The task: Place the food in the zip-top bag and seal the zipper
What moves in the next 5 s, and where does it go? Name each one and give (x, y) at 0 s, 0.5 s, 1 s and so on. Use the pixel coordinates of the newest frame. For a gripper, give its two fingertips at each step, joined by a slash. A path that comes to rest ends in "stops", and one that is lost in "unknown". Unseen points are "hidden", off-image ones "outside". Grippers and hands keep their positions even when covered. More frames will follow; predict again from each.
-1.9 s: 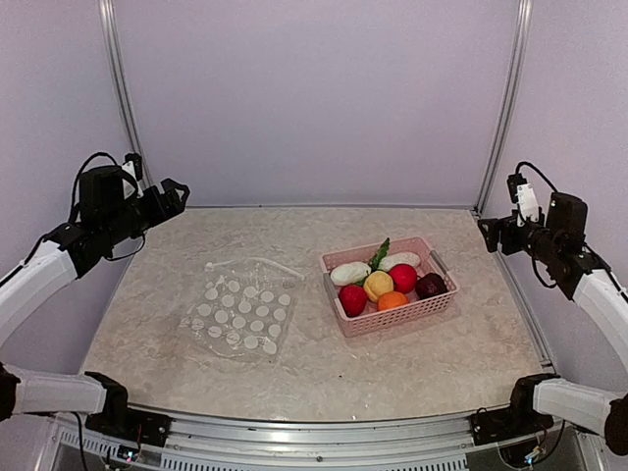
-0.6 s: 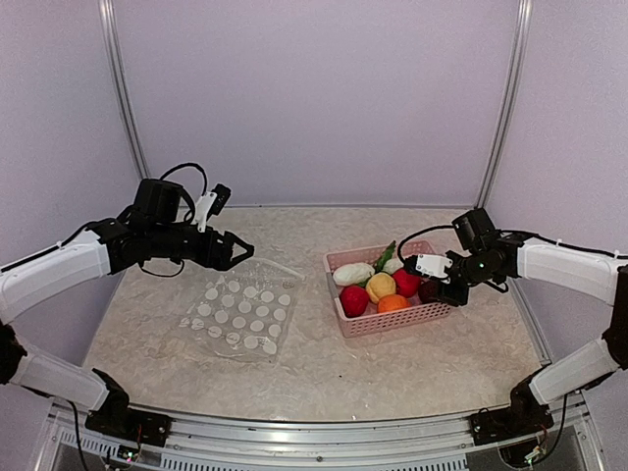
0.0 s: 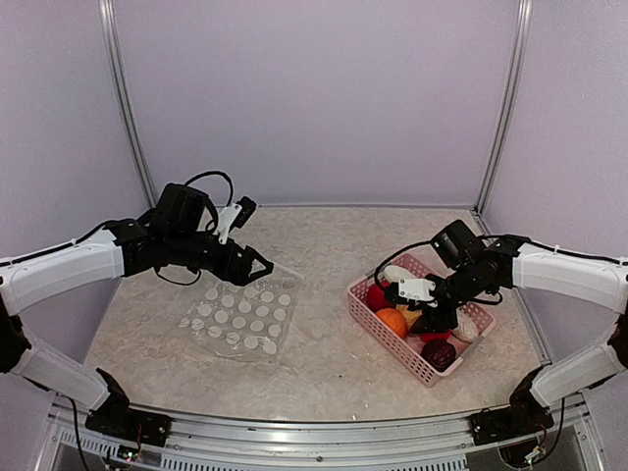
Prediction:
clear polka-dot zip-top bag: (244, 308) (244, 308) (244, 308) (244, 308) (244, 308) (253, 300) (289, 276) (307, 269) (304, 272) (282, 288) (260, 304)
pink plastic basket: (421, 317) (421, 317) (425, 311) (434, 301) stops
white radish with large leaves: (408, 283) (408, 283) (414, 278) (424, 269) stops
white radish with small leaves: (457, 322) (457, 322) (461, 317) (467, 308) stops
yellow peach: (411, 311) (411, 311) (416, 305) (425, 294) stops
red apple: (382, 297) (382, 297) (387, 291) (397, 280) stops
orange: (391, 323) (391, 323) (395, 316) (403, 303) stops
bright red round fruit: (435, 328) (435, 328) (438, 322) (445, 310) stops
dark purple fruit: (438, 354) (438, 354) (441, 348) (446, 335) stops
robot's left gripper: (249, 257)/(272, 269) (279, 269)/(310, 282) (274, 270)/(311, 275) (216, 271)/(256, 264) (175, 320)/(212, 300) (196, 329)/(221, 309) (234, 275)/(251, 272) (248, 264)/(274, 268) (236, 259)/(270, 257) (223, 259)/(258, 253) (229, 266)/(268, 267)
robot's right gripper: (412, 331)/(411, 310) (439, 273)/(448, 261) (439, 277)/(442, 274) (446, 268)/(466, 257) (430, 241)/(448, 223) (393, 271)/(404, 251) (387, 275)/(396, 257) (357, 245)/(369, 231) (333, 247)/(346, 238) (319, 292)/(327, 284) (327, 310)/(332, 296)

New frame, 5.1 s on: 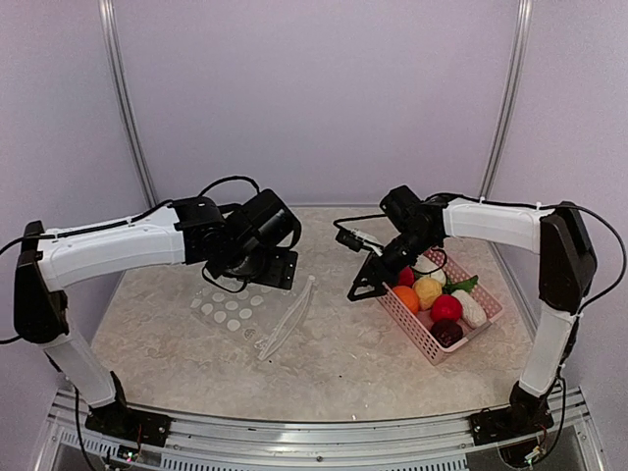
clear polka-dot zip-top bag: (253, 309) (253, 309) (250, 308) (242, 303) (248, 291) (268, 289) (276, 286) (279, 285) (299, 273) (325, 250) (346, 249)
white radish with large leaves: (426, 269) (426, 269) (426, 269) (426, 269) (426, 269) (426, 269) (426, 268) (428, 267) (425, 211) (398, 179) (360, 159)
robot's left gripper: (249, 266)/(290, 274) (284, 297)/(309, 317) (277, 301)/(292, 312) (268, 282)/(268, 282) (256, 264)/(257, 264) (276, 264)/(276, 265) (282, 263)/(283, 263) (286, 265)/(286, 265) (297, 253)/(298, 253) (321, 229)/(321, 228) (336, 224)/(336, 224)
robot's right gripper: (350, 298)/(357, 285) (416, 257)/(428, 248) (415, 253)/(427, 243) (426, 250)/(439, 237) (441, 274)/(452, 259) (432, 271)/(442, 258) (420, 270)/(433, 255) (419, 272)/(428, 262) (418, 207)/(427, 196) (394, 162)/(394, 153) (366, 141)/(358, 136)

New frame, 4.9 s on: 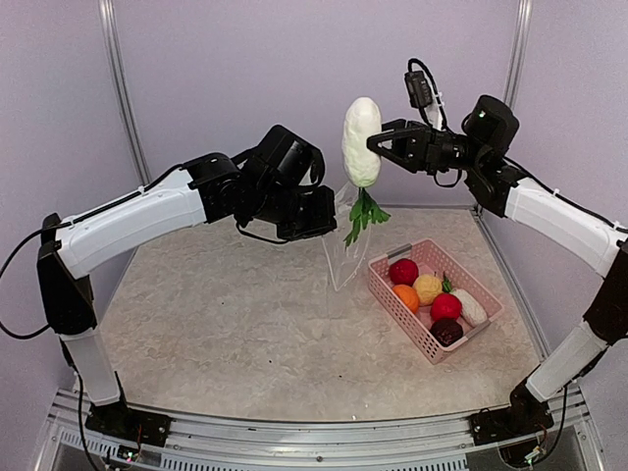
clear polka-dot zip-top bag: (345, 247) (350, 255) (344, 262) (330, 263) (305, 262) (263, 258) (297, 295) (297, 290) (303, 286) (309, 284) (323, 277)
white radish with large leaves: (362, 156) (348, 174) (347, 204) (322, 269) (302, 290) (249, 282) (282, 308) (281, 307) (291, 305) (299, 303) (313, 297)
yellow peach: (428, 289) (428, 289) (428, 289) (428, 289) (428, 289) (428, 289) (428, 289) (430, 287) (428, 287) (432, 229) (389, 218)
robot's left gripper: (334, 225)/(335, 225) (339, 228)/(340, 227) (332, 221)/(333, 221) (326, 227)/(327, 227) (302, 235)/(302, 235) (246, 222)/(247, 222) (293, 270)/(293, 270) (297, 265)/(298, 265) (297, 257)/(298, 257) (306, 255)/(307, 255) (319, 244)/(320, 244)
robot's right gripper: (368, 143)/(360, 138) (354, 160)/(345, 157) (351, 201)/(345, 193) (350, 206)/(350, 190) (374, 191)/(380, 171) (422, 240)/(435, 226) (430, 282)/(448, 262) (426, 294)/(443, 273) (424, 296)/(437, 281) (430, 246)/(443, 228) (392, 233)/(393, 210)

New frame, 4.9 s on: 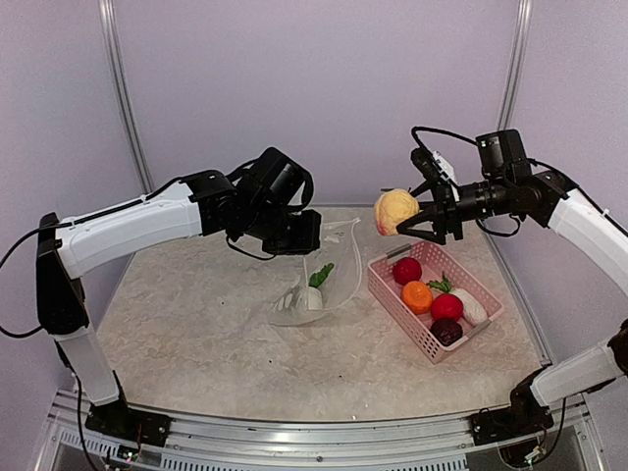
clear polka-dot zip-top bag: (321, 278) (334, 275) (332, 272) (312, 266) (306, 282) (305, 290) (310, 288) (316, 284) (320, 282) (326, 281) (330, 280)
white radish with large leaves: (310, 296) (328, 297) (315, 298) (306, 300) (287, 310) (278, 314) (280, 312) (285, 308) (290, 306) (299, 308) (306, 314)
yellow peach: (396, 212) (356, 247) (322, 302) (308, 297) (298, 308) (295, 314) (299, 312) (305, 307) (309, 304) (319, 304) (327, 308)
red apple: (406, 271) (406, 271) (406, 271) (406, 271) (406, 271) (406, 271) (407, 270) (411, 241) (378, 229) (347, 243) (329, 268)
robot's left gripper: (318, 245)/(318, 245) (328, 241)/(328, 240) (329, 241)/(329, 241) (292, 240)/(292, 240) (289, 255)/(290, 255) (307, 261)/(307, 261) (310, 257)/(311, 257) (320, 248)/(321, 247) (323, 244)/(324, 244) stops
robot's right gripper: (399, 228)/(402, 205) (361, 260)/(362, 238) (359, 251)/(370, 222) (410, 228)/(424, 205) (427, 271)/(443, 254) (408, 270)/(427, 252) (403, 272)/(416, 260) (409, 252)/(421, 240) (390, 216)/(393, 201) (351, 241)/(353, 226) (348, 240)/(355, 213)

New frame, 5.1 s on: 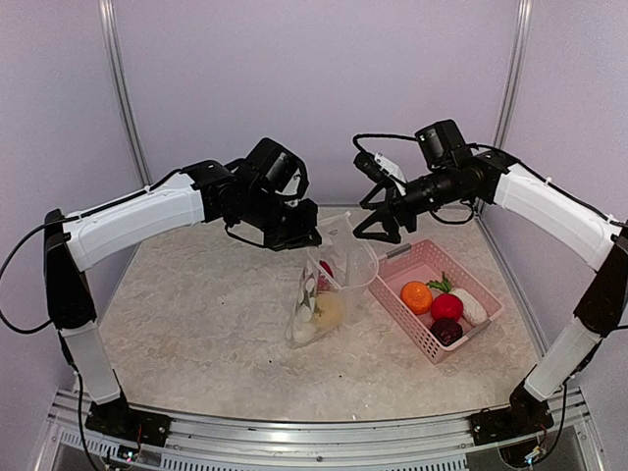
clear polka-dot zip-top bag: (330, 280) (293, 280) (303, 286) (303, 287) (303, 287) (304, 287) (307, 287) (318, 291) (327, 295) (312, 285) (331, 291)
white radish with large leaves: (307, 316) (262, 305) (276, 320) (276, 321) (276, 321) (276, 321) (279, 321) (290, 321) (296, 324) stops
yellow peach: (328, 310) (280, 308) (295, 314) (296, 315) (296, 315) (296, 315) (300, 314) (313, 317) (317, 317) (312, 312) (322, 320)
red apple: (323, 276) (294, 267) (296, 278) (297, 279) (297, 280) (297, 280) (298, 278) (319, 281) (321, 279) (311, 277) (316, 282)
orange: (416, 297) (416, 297) (416, 297) (416, 297) (418, 296) (420, 257) (393, 217) (354, 236) (343, 287) (324, 284) (330, 291)
robot's left gripper: (319, 241)/(320, 241) (288, 234)/(288, 234) (295, 247)/(295, 247) (296, 249)/(296, 249) (295, 251)/(296, 251) (297, 250)/(297, 250) (304, 246)/(304, 246) (316, 245)/(316, 245) (319, 248)/(319, 248) (303, 245)/(303, 245) (330, 249)/(330, 249)
robot's right gripper: (356, 233)/(364, 206) (435, 260)/(448, 242) (438, 294)/(454, 271) (419, 299)/(433, 276) (411, 307)/(424, 286) (412, 291)/(423, 275) (397, 227)/(406, 208) (339, 242)/(340, 222) (330, 270)/(333, 239) (360, 236)/(367, 201) (403, 240)/(416, 215)

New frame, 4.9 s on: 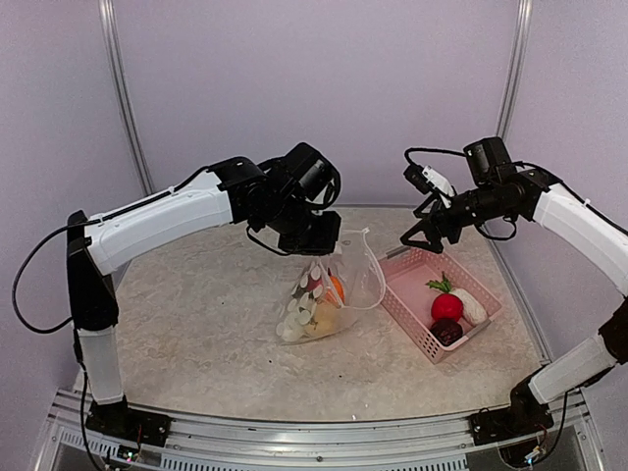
red apple: (316, 283) (320, 279) (346, 288) (335, 291) (335, 291) (336, 289) (337, 285) (334, 284) (331, 284) stops
orange: (330, 290) (336, 294) (350, 309) (342, 311) (342, 311) (342, 309) (343, 306) (343, 305) (339, 301) stops
bright red round fruit: (446, 308) (446, 308) (446, 308) (446, 308) (446, 306) (432, 244) (385, 235) (346, 281) (317, 291) stops
robot's left gripper: (330, 249)/(330, 249) (331, 247)/(332, 247) (329, 248)/(330, 248) (328, 256)/(328, 256) (327, 257)/(327, 257) (328, 250)/(329, 250) (328, 250)/(329, 250) (321, 248)/(322, 248) (312, 247)/(312, 247) stops
robot's right gripper: (403, 240)/(416, 215) (437, 267)/(454, 246) (447, 295)/(463, 274) (440, 312)/(456, 293) (440, 310)/(451, 297) (430, 243)/(441, 230) (381, 232)/(377, 216) (349, 256)/(344, 232) (375, 228)/(379, 206) (443, 275)/(454, 257) (451, 318)/(460, 297)

